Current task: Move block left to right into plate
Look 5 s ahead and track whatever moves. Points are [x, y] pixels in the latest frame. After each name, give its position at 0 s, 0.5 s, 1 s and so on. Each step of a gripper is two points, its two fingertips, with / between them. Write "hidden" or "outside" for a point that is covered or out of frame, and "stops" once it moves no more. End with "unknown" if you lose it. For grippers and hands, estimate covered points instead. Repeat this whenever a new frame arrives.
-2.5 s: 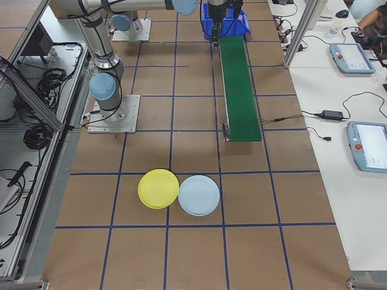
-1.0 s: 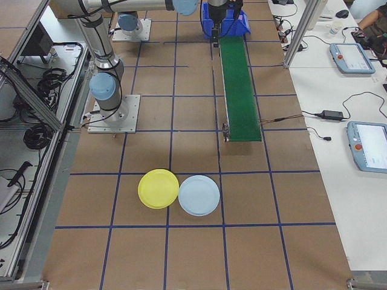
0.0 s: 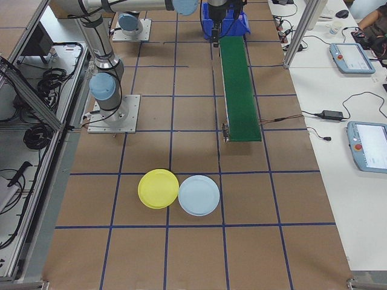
right gripper: [237, 19]/[235, 16] [236, 21]/[234, 17] [236, 23]/[234, 19] [235, 24]/[234, 20] [234, 25]/[233, 21] [235, 23]/[234, 18] [236, 19]/[235, 15] [236, 28]/[234, 23] [235, 37]/[234, 31] [235, 35]/[234, 29] [236, 28]/[235, 23]

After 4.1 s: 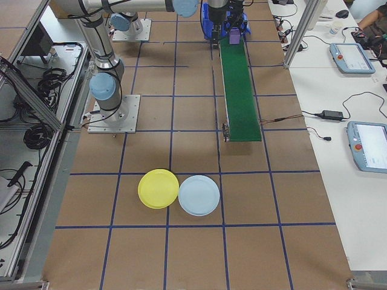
purple block: [235, 37] [235, 40] [235, 43] [236, 46] [236, 50] [237, 53] [237, 57] [238, 61] [238, 65] [239, 68] [242, 71]
yellow block: hidden hidden hidden hidden hidden hidden hidden hidden hidden [229, 11] [230, 21]
left gripper: [215, 48]/[215, 44] [215, 48]/[215, 44] [215, 48]/[215, 44] [215, 48]/[215, 44] [219, 53]/[219, 49] [224, 58]/[224, 53] [228, 63]/[228, 58] [233, 68]/[233, 62] [238, 73]/[238, 66] [241, 77]/[240, 69] [241, 79]/[240, 72]
right gripper: [235, 39]/[234, 33] [235, 33]/[234, 27] [236, 27]/[235, 22] [236, 21]/[235, 16] [234, 20]/[233, 16] [231, 20]/[230, 15] [229, 19]/[228, 14] [231, 13]/[227, 10] [232, 8]/[226, 6] [233, 10]/[226, 8] [232, 21]/[227, 17]

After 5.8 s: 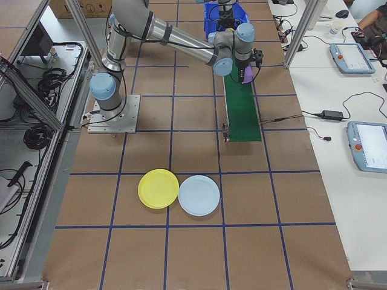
purple block: [246, 74] [246, 86] [227, 120] [206, 157] [201, 174] [204, 184] [206, 191] stops
yellow block: [230, 35] hidden hidden [232, 47] [233, 50] [233, 54] [234, 58] [234, 61] [235, 65] [235, 69] [236, 73]
left gripper: [241, 83]/[241, 75] [241, 94]/[240, 86] [221, 129]/[220, 120] [199, 166]/[199, 157] [194, 184]/[193, 174] [196, 193]/[195, 183] [201, 191]/[200, 180] [218, 148]/[216, 140] [230, 115]/[228, 109] [233, 103]/[232, 96] [236, 91]/[235, 84]

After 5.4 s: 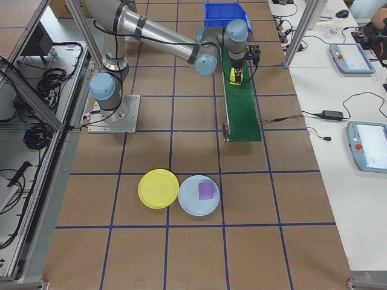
yellow block: [236, 76] [237, 81] [238, 85] [238, 89] [232, 96] [225, 103] [210, 122] [187, 154] [177, 167] [169, 176] [164, 182]
left gripper: [238, 83]/[238, 76] [239, 87]/[238, 79] [239, 92]/[239, 84] [239, 97]/[239, 88] [233, 103]/[233, 95] [227, 110]/[226, 101] [212, 129]/[212, 120] [189, 162]/[189, 152] [178, 175]/[178, 165] [169, 185]/[169, 174] [173, 183]/[173, 173]

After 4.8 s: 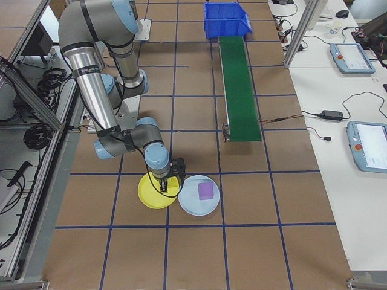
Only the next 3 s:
left gripper: [164, 191]/[164, 180] [189, 170]/[188, 162] [208, 142]/[207, 135] [217, 100]/[216, 94] [216, 83]/[216, 78] [215, 67]/[215, 62] [214, 51]/[214, 46]

